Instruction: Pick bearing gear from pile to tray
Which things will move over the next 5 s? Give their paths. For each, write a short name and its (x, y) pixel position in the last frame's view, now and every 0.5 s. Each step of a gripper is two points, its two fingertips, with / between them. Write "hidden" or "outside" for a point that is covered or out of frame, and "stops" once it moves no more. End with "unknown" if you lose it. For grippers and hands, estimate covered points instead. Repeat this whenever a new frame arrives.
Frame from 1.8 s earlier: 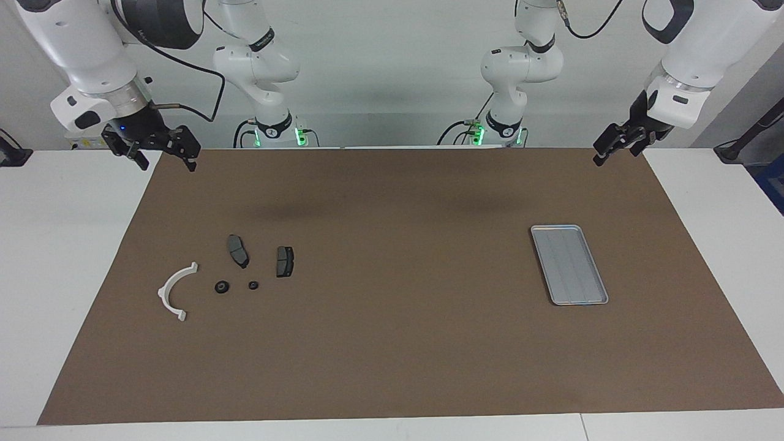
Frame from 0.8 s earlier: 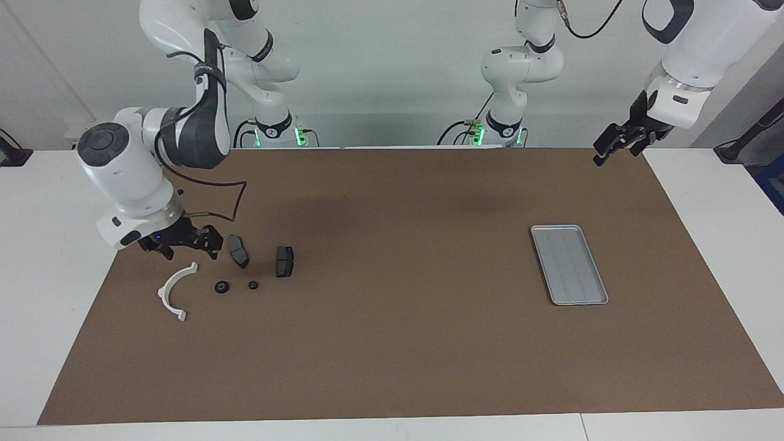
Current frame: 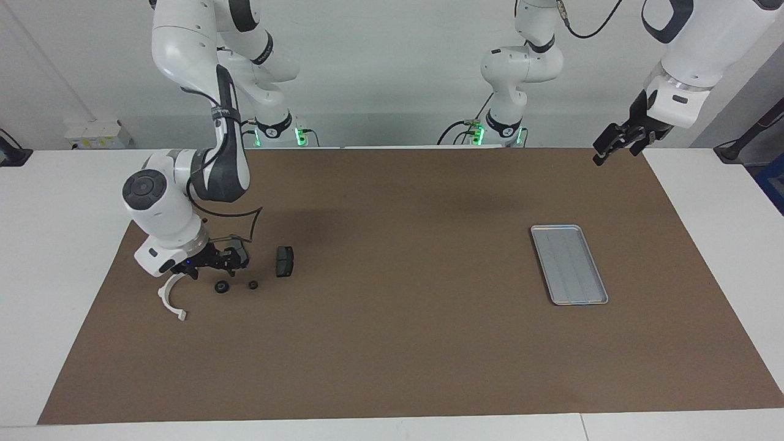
larger black bearing gear: (222, 287) (222, 287) (222, 287) (222, 287) (222, 287) (222, 287) (222, 287) (276, 254) (336, 218) (374, 214) (389, 224)
robot's right gripper: (197, 277)/(231, 274) (198, 279)/(232, 275) (199, 286)/(232, 282) (203, 289)/(234, 286) (206, 292)/(236, 288) (215, 292)/(230, 290) (217, 287)/(231, 285) (236, 256)/(251, 254) (328, 224)/(343, 223) (370, 216)/(383, 216) (388, 230)/(401, 229)

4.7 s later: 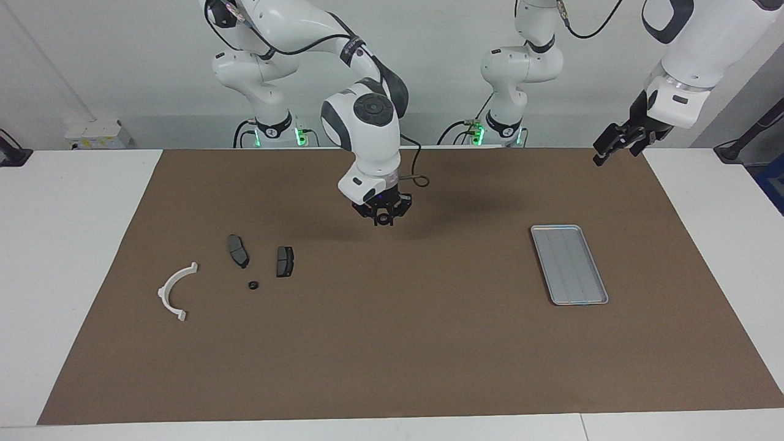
larger black bearing gear: (383, 219) (393, 228) (391, 232) (387, 236) stops
robot's left gripper: (600, 162)/(634, 152) (600, 162)/(634, 152) (600, 162)/(634, 152) (600, 162)/(634, 152) (600, 162)/(634, 152) (593, 162)/(628, 153) (566, 169)/(601, 162) (508, 190)/(539, 178) (422, 230)/(452, 218) (385, 253)/(414, 241) (378, 247)/(406, 236)
robot's right gripper: (377, 224)/(390, 223) (387, 235)/(400, 234) (382, 241)/(393, 241) (378, 243)/(395, 243) (323, 242)/(361, 241) (239, 267)/(279, 258) (218, 281)/(254, 271) (226, 285)/(259, 275) (232, 285)/(264, 275) (234, 288)/(266, 277) (235, 290)/(266, 280)

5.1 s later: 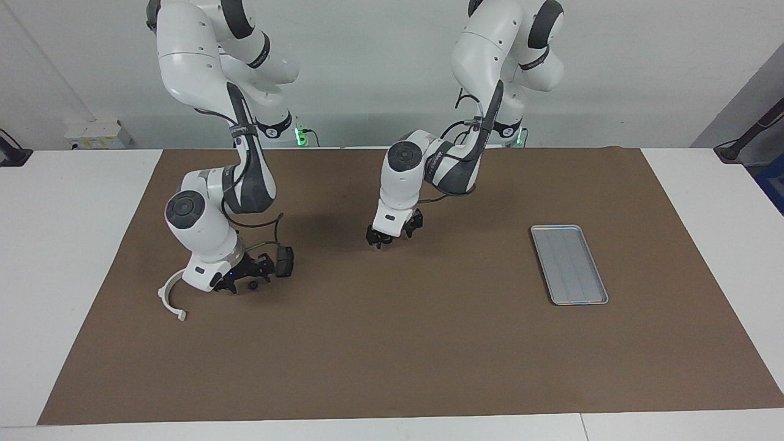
larger black bearing gear: (386, 238) (386, 238) (386, 238) (386, 238) (386, 238) (389, 239) (419, 243) (463, 237) (548, 242) stops
smaller black bearing gear: (252, 285) (252, 285) (252, 285) (258, 275) (292, 251) (298, 250) (303, 248) (321, 243) (382, 226) (397, 231) (394, 237)
robot's left gripper: (378, 248)/(406, 237) (370, 245)/(398, 234) (372, 243)/(400, 233) (375, 244)/(400, 234) (383, 242)/(393, 238) (384, 242)/(394, 238) (420, 247)/(429, 242) (492, 244)/(503, 239) (548, 247)/(558, 244) (555, 245)/(566, 242) (549, 244)/(558, 242)
robot's right gripper: (236, 291)/(267, 281) (241, 291)/(266, 283) (249, 290)/(258, 287) (253, 279)/(262, 276) (290, 255)/(300, 253) (293, 254)/(303, 253) (293, 254)/(303, 253) (343, 238)/(352, 237) (381, 229)/(389, 228) (394, 235)/(402, 234) (391, 242)/(399, 241)

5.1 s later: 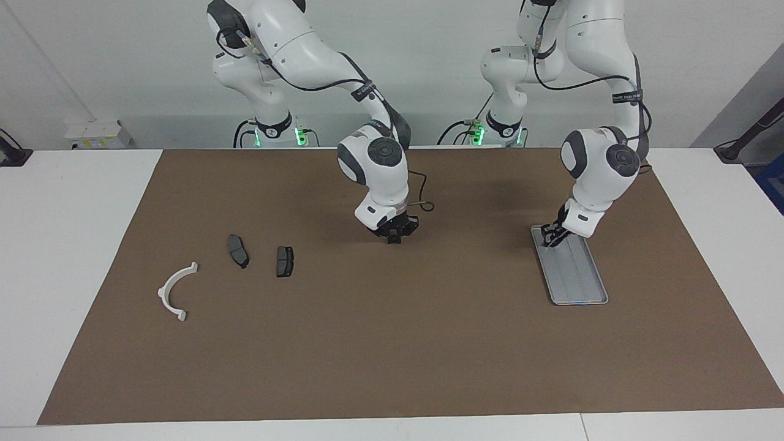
robot's left gripper: (548, 244)/(558, 242) (545, 245)/(563, 240) (537, 249)/(566, 241) (476, 245)/(505, 235) (397, 246)/(426, 235) (385, 248)/(413, 236) (382, 248)/(409, 235) (383, 246)/(406, 235) (383, 243)/(401, 236) stops
robot's right gripper: (391, 242)/(399, 242) (390, 243)/(399, 242) (377, 240)/(404, 240) (334, 222)/(365, 222) (223, 209)/(264, 205) (150, 196)/(197, 192) (146, 185)/(193, 182) (141, 182)/(188, 180) (145, 182)/(191, 179) (151, 173)/(195, 171) (151, 173)/(196, 171)

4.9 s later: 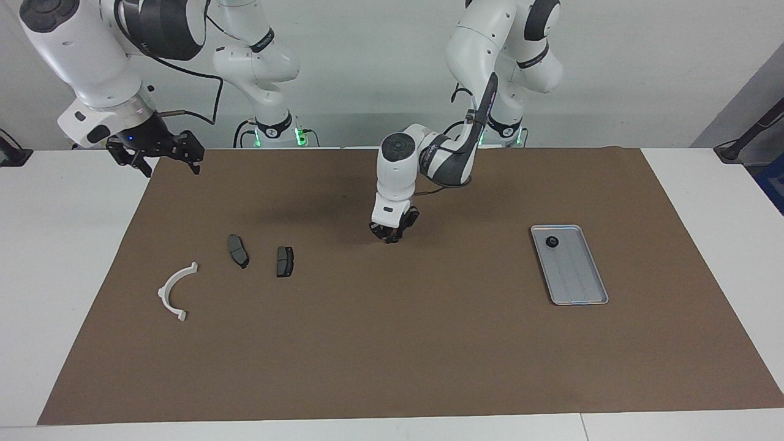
smaller black bearing gear: (393, 239) (393, 239) (394, 239) (407, 247) (460, 247) (524, 257) (568, 261) (571, 264) stops
robot's left gripper: (387, 242)/(398, 237) (387, 242)/(398, 237) (391, 243)/(398, 240) (402, 249)/(409, 245) (454, 249)/(461, 245) (535, 262)/(542, 259) (566, 266)/(572, 263) (571, 268)/(578, 265) (568, 270)/(577, 267) (566, 269)/(594, 259) (591, 206)/(621, 196)

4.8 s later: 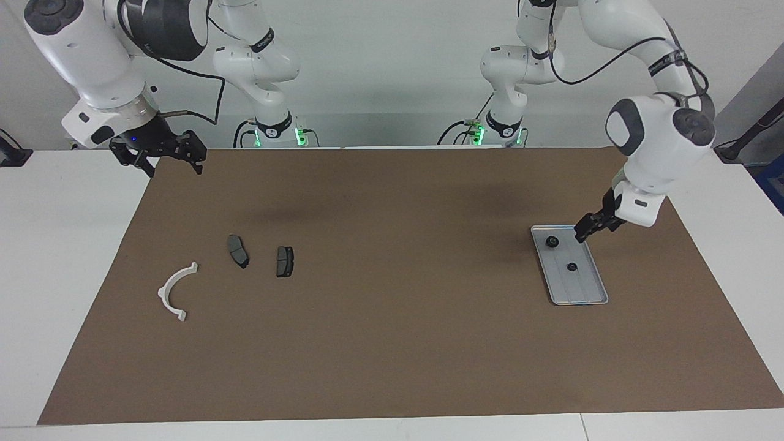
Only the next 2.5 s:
robot's left gripper: (580, 241)/(610, 230) (594, 173)/(624, 164) (597, 177)/(628, 167) (603, 181)/(635, 171) stops

